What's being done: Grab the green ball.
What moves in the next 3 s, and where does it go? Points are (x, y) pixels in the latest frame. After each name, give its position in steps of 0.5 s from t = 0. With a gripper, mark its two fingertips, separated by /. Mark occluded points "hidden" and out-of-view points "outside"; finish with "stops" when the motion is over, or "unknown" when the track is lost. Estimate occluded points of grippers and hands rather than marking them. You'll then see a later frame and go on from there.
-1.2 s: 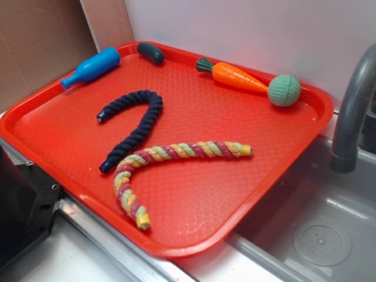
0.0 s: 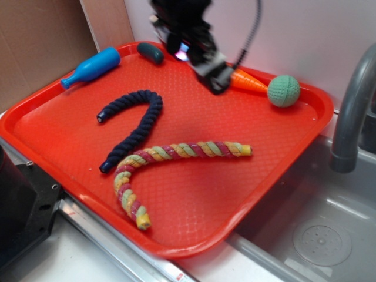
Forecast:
green crocheted ball: (284, 90) (284, 90) (284, 90) (284, 91) (275, 86) (250, 69) (225, 52)
orange toy carrot: (231, 76) (231, 76) (231, 76) (231, 76) (230, 75) (227, 74) (223, 73)
robot's right gripper: (191, 56)/(220, 79) (235, 69)/(269, 89) (238, 73)/(275, 89) (257, 82)/(296, 93) (272, 85)/(308, 98) (283, 94)/(307, 102) (232, 57)/(252, 64)

